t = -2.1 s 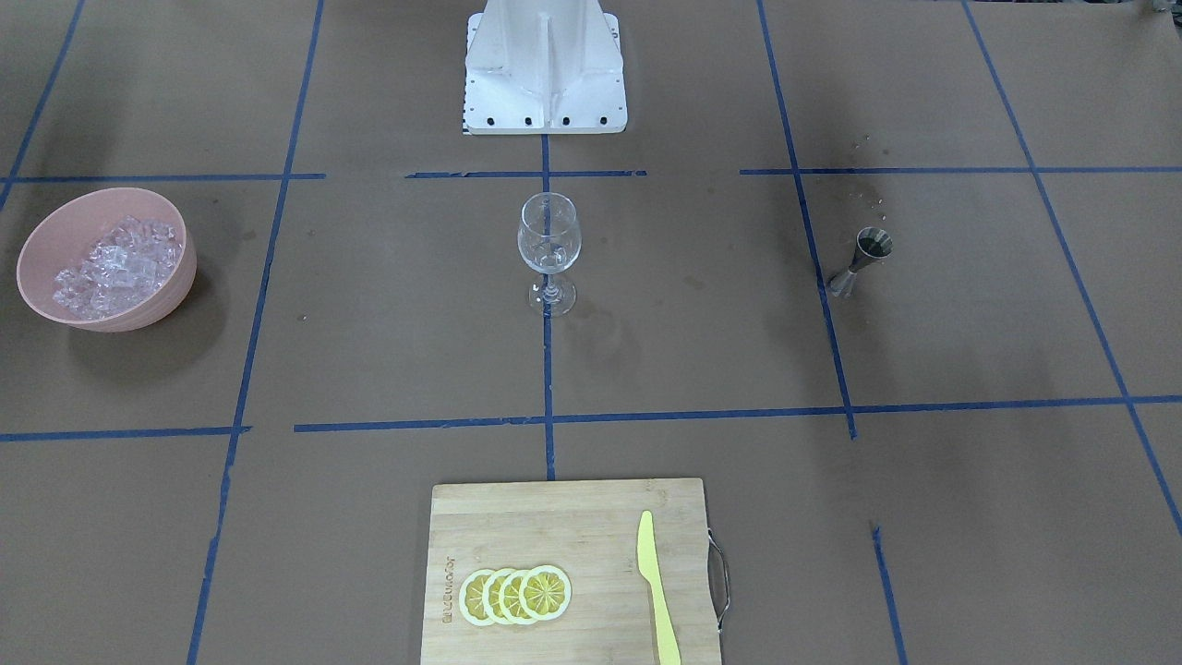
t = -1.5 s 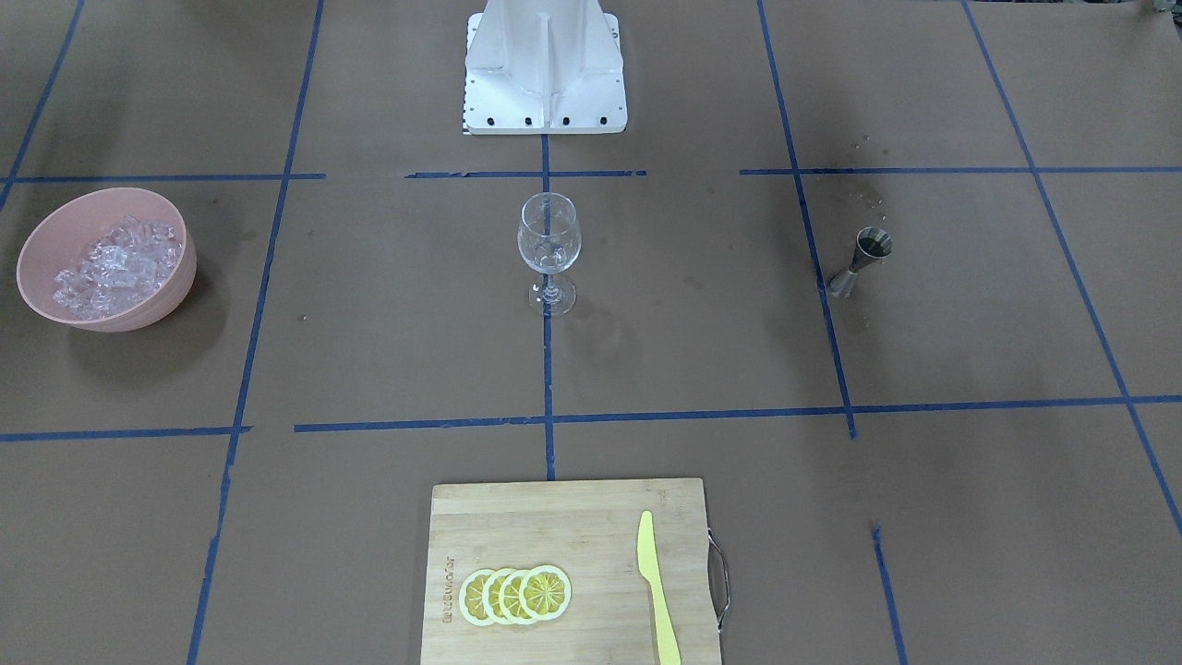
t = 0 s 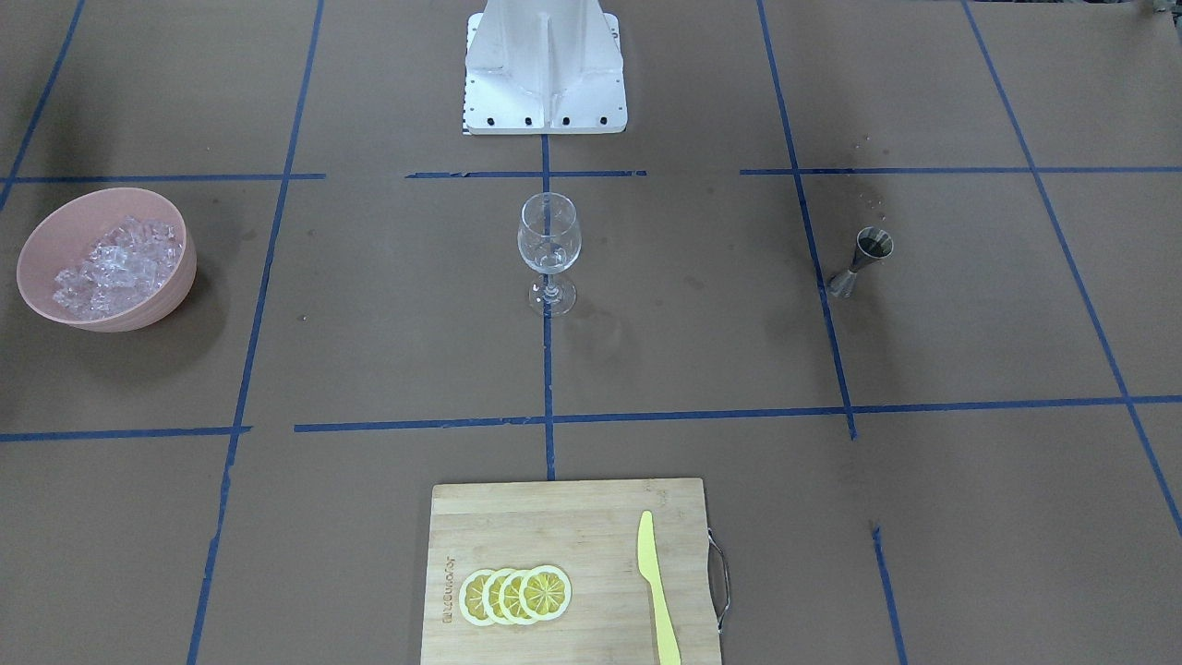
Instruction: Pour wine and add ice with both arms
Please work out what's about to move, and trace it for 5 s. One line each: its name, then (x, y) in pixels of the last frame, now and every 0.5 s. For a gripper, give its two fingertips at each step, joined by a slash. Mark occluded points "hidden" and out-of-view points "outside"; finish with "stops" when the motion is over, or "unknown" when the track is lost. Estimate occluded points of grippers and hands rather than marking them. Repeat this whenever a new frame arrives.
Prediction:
robot's left gripper: outside (1129, 275)/(1045, 240) (1005, 277)/(930, 253) (939, 254)/(869, 240) (917, 254)/(850, 244) (894, 270)/(830, 262) (884, 279)/(839, 274) (874, 281)/(843, 277) (867, 279)/(840, 275) (860, 275)/(846, 273) (858, 268)/(844, 266)

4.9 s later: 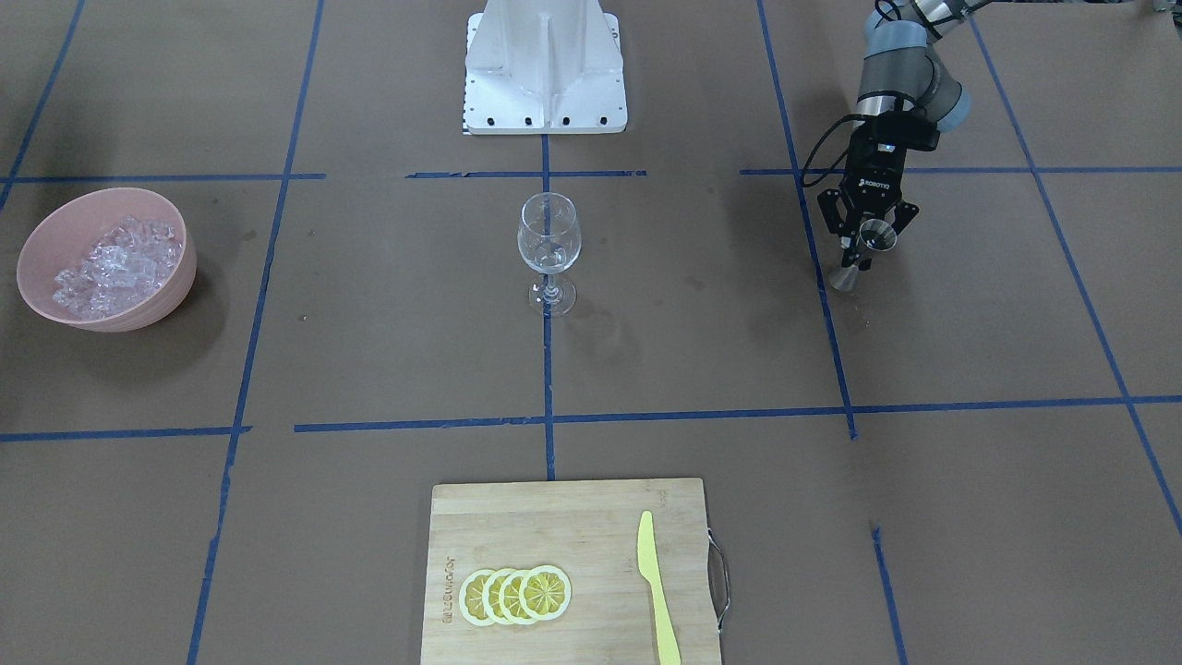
steel jigger: (863, 255) (803, 243) (744, 231) (680, 223) (620, 218) (616, 216) (620, 215) (624, 210) (627, 204) (629, 200) (631, 196)
robot's left gripper: (862, 271)/(848, 268) (826, 257)/(810, 254) (757, 251)/(742, 246) (678, 240)/(663, 236) (626, 236)/(612, 234) (621, 231)/(610, 232) (629, 227)/(622, 232) (630, 219)/(627, 226) (632, 212)/(632, 221) (629, 205)/(629, 214) (639, 192)/(634, 202)

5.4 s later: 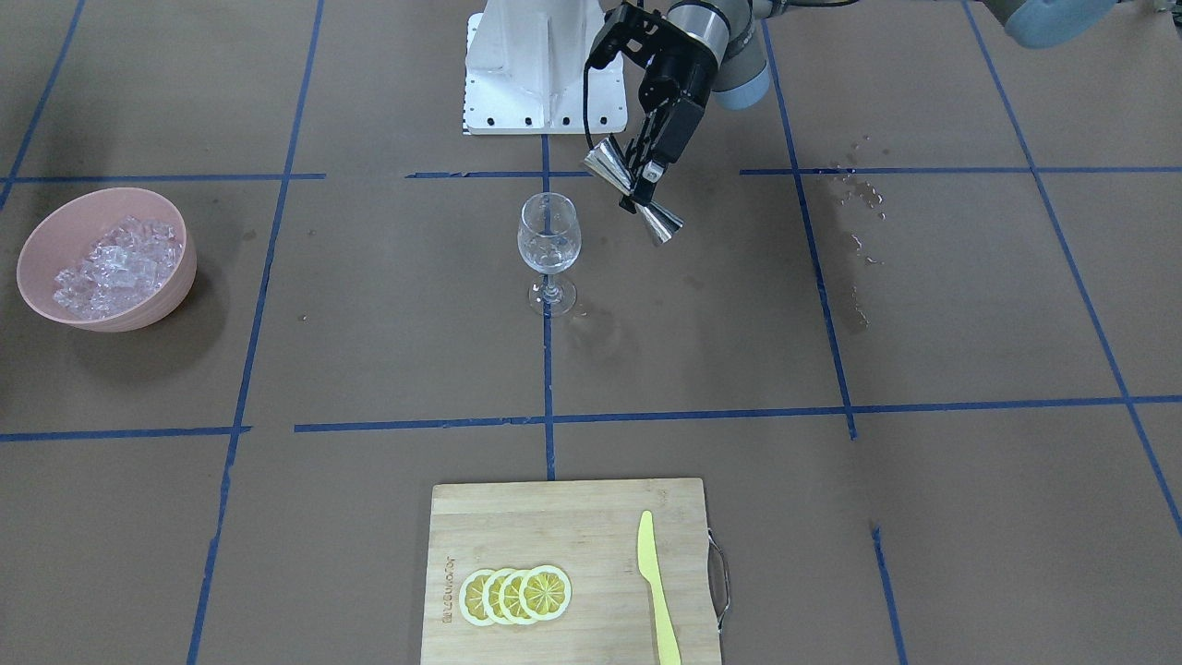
steel jigger: (633, 192) (753, 185) (841, 189) (864, 212) (880, 237) (879, 250) (870, 255) (861, 260) stops
robot's left gripper: (640, 203)/(631, 209) (732, 208)/(718, 208) (857, 199)/(841, 195) (871, 231)/(856, 225) (881, 256)/(866, 252) (870, 276)/(855, 272) (863, 279)/(848, 276) (859, 279)/(845, 275) (864, 279)/(834, 270) (884, 271)/(822, 253) (906, 252)/(840, 236)

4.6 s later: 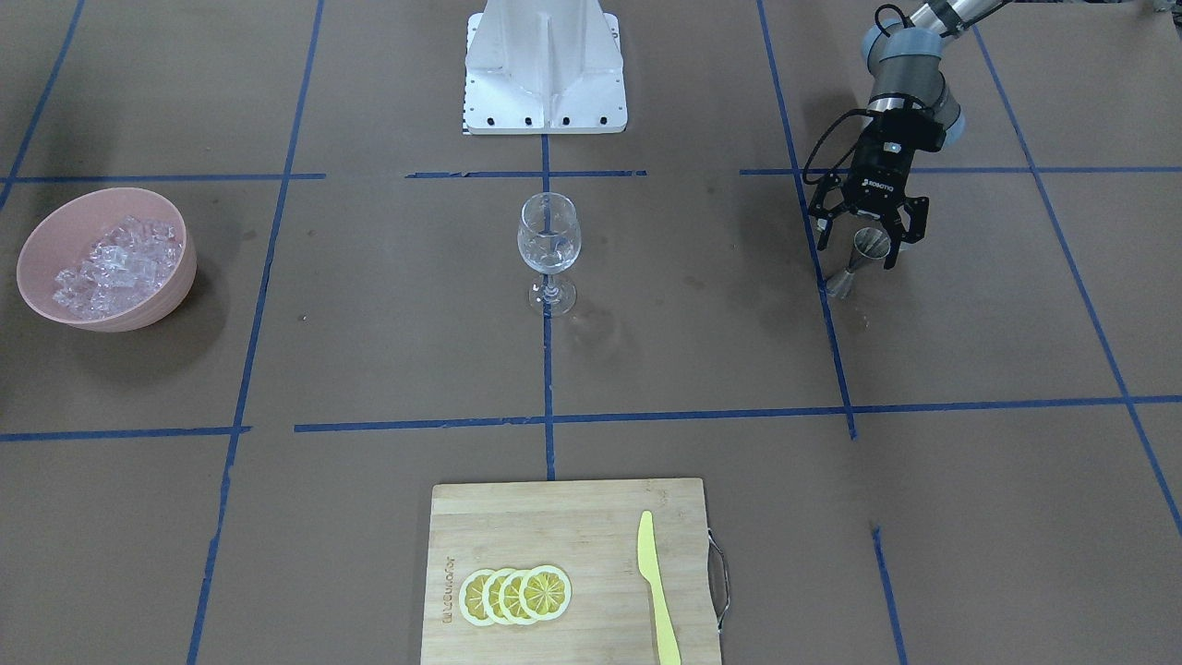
robot's left gripper: (886, 269)/(824, 251) (910, 250)/(843, 234) (947, 274)/(875, 257) (1062, 333)/(980, 311) (1162, 335)/(1077, 316) outside/(1149, 270) outside outside stops
robot's right gripper: outside outside outside outside outside outside outside outside (57, 247)/outside (126, 254)/(68, 255) (139, 251)/(88, 251)

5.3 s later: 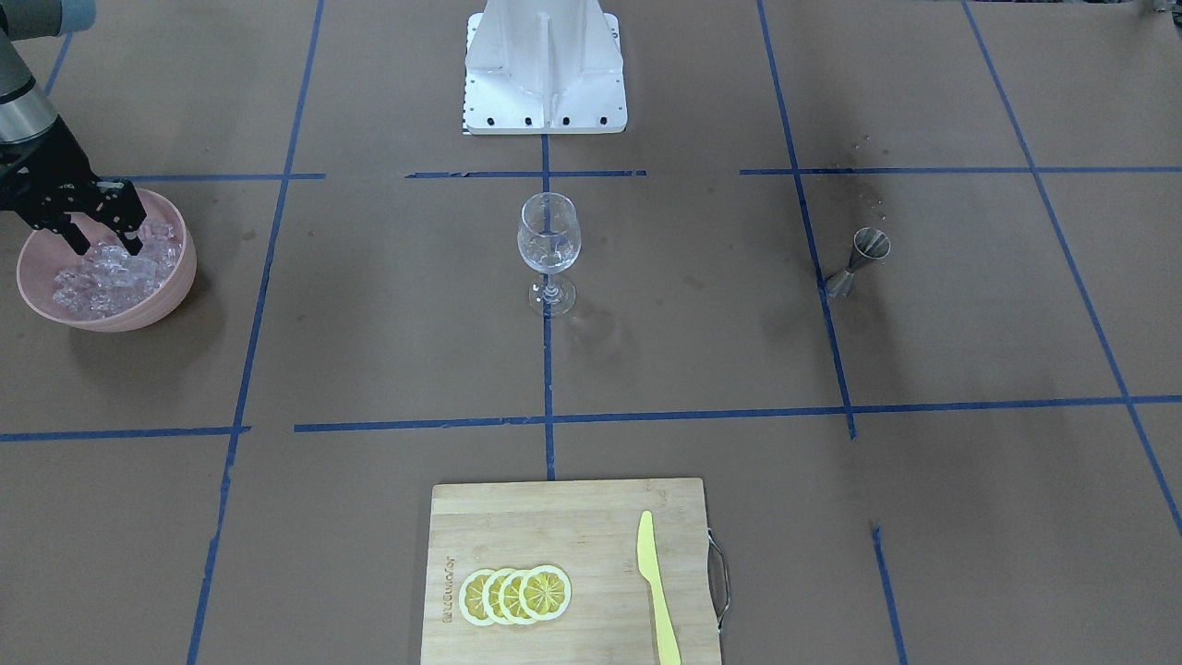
clear ice cube: (120, 257) (120, 257) (139, 255) (195, 248) (297, 246) (409, 220) (522, 190) (543, 190) (546, 210) (548, 234) (549, 251)
robot's right gripper: (142, 253)/(94, 253) (131, 257)/(112, 257) (150, 255)/(133, 256) (210, 246)/(193, 251) (311, 246)/(293, 249) (453, 194)/(433, 196) (543, 183)/(524, 184) (556, 187)/(537, 188) (565, 187)/(530, 189) (567, 185)/(491, 188) (407, 231)/(324, 239)

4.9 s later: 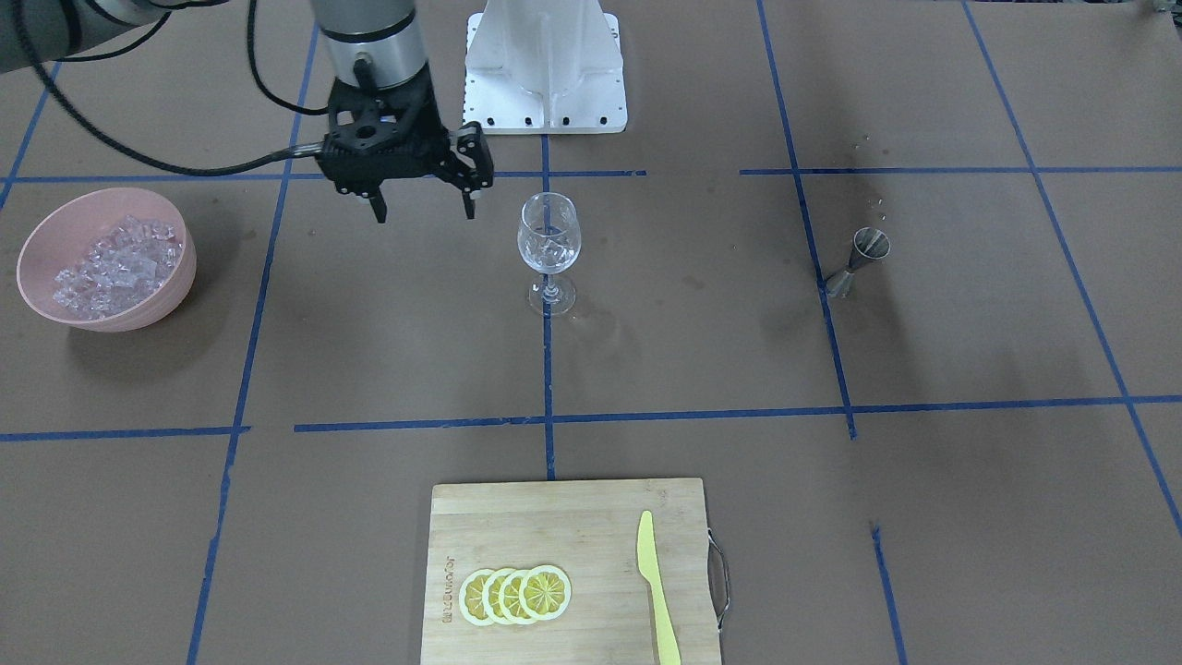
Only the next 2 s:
robot's right gripper: (474, 213)/(394, 218) (202, 267)/(111, 287) outside outside outside

